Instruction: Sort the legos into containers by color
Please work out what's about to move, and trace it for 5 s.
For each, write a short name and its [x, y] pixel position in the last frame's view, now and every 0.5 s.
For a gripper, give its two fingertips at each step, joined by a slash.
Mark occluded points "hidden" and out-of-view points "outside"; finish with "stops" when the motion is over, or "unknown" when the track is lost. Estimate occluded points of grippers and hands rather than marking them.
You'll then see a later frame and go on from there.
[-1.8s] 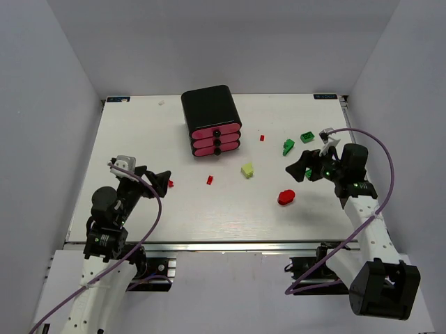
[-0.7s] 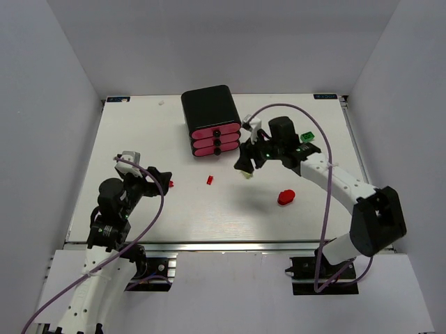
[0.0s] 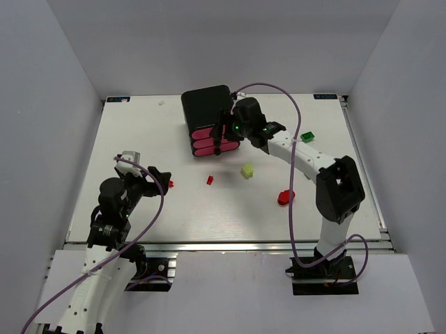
robot's left gripper: [148, 171]/[169, 173] [148, 171]/[169, 173] [148, 171]/[169, 173] [149, 171]/[170, 173] [150, 171]/[171, 173] [162, 175]/[168, 174] [153, 180]/[169, 172] [161, 185]/[174, 179] [165, 184]/[175, 180] [167, 182]/[174, 180] [168, 181]/[174, 179]
robot's right gripper: [211, 134]/[224, 134] [211, 135]/[221, 136] [213, 135]/[219, 136] [216, 141]/[222, 142] [216, 147]/[230, 149] [220, 163]/[234, 157] [243, 175]/[248, 167] [254, 173]/[256, 168] [255, 174]/[257, 170] [257, 174]/[259, 170] [259, 173]/[261, 169]

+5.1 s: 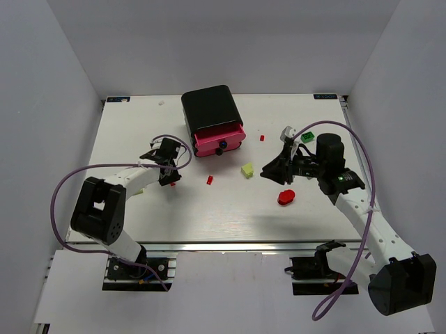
small red notched lego: [172, 183] hidden hidden hidden hidden [205, 140] stops
robot's left gripper: [168, 182]/[173, 180] [173, 177]/[175, 177] [193, 136]/[194, 135] [208, 131]/[210, 131] [204, 125]/[212, 123] [183, 146]/[193, 145] [190, 185]/[205, 183] [196, 182]/[212, 182] [201, 177]/[216, 179] [205, 178]/[217, 180] [209, 178]/[213, 179]

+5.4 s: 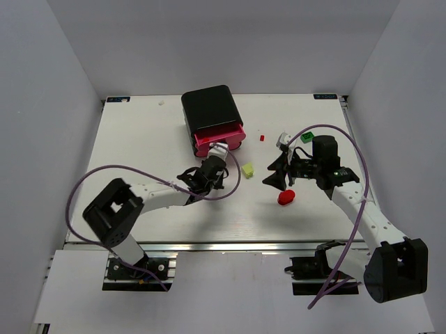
robot's left gripper: [218, 175]/[221, 176] [223, 147]/[226, 148] [214, 136]/[218, 137] [210, 133]/[214, 134] [208, 131]/[213, 132] [210, 128]/[214, 129] [178, 159]/[193, 161] [172, 179]/[189, 183] [168, 180]/[186, 184] stops
robot's right gripper: [262, 180]/[267, 168] [263, 180]/[267, 168] [264, 179]/[268, 168] [264, 180]/[268, 168] [263, 180]/[268, 168] [264, 180]/[268, 168] [269, 162]/[280, 153] [263, 135]/[278, 131] [259, 130]/[270, 129] [259, 135]/[270, 135] [259, 139]/[268, 138]

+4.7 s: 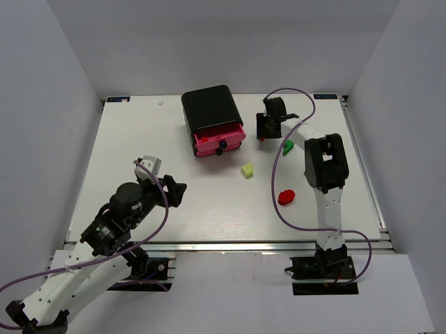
tiny red lego: [262, 138] [262, 138] hidden hidden hidden hidden hidden hidden hidden [224, 136] [224, 136]
robot's right gripper: [259, 137]/[269, 137] [260, 138]/[267, 138] [262, 137]/[265, 137] [268, 127]/[271, 126] [241, 126]/[243, 123] [224, 135]/[225, 132] [221, 133]/[223, 129] [219, 136]/[224, 126] [219, 135]/[224, 126] [229, 141]/[234, 125] [265, 201]/[260, 178]

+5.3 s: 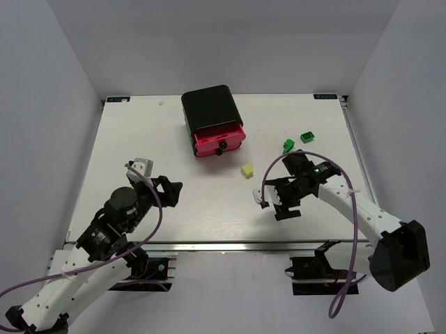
large red oval lego: hidden hidden hidden [275, 171] [235, 134] [214, 129] hidden hidden hidden [215, 133] [215, 133]
robot's right gripper: [280, 216]/[272, 195] [288, 209]/[281, 190] [286, 200]/[282, 190] [275, 173]/[273, 162] [235, 135]/[236, 121] [213, 136]/[215, 123] [210, 133]/[212, 121] [210, 135]/[212, 120] [211, 136]/[213, 123] [220, 124]/[220, 124] [239, 119]/[239, 119]

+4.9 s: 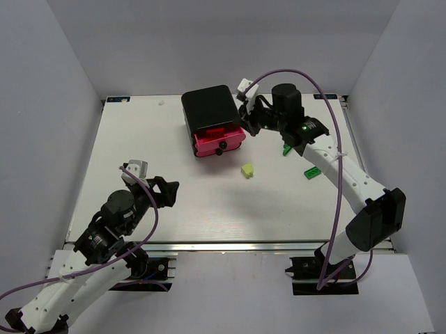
pink top drawer with black knob: [220, 138] [220, 138] [220, 138] [220, 138] [220, 138] [220, 138] [219, 137] [217, 130] stops
robot's right gripper: [233, 121]/[233, 121] [235, 116]/[235, 116] [227, 126]/[227, 126] [221, 135]/[221, 135] [220, 132]/[220, 132] [231, 136]/[231, 136] [234, 148]/[234, 148] [227, 130]/[227, 130] [229, 136]/[229, 136] [228, 154]/[238, 146] [220, 146]/[230, 146]

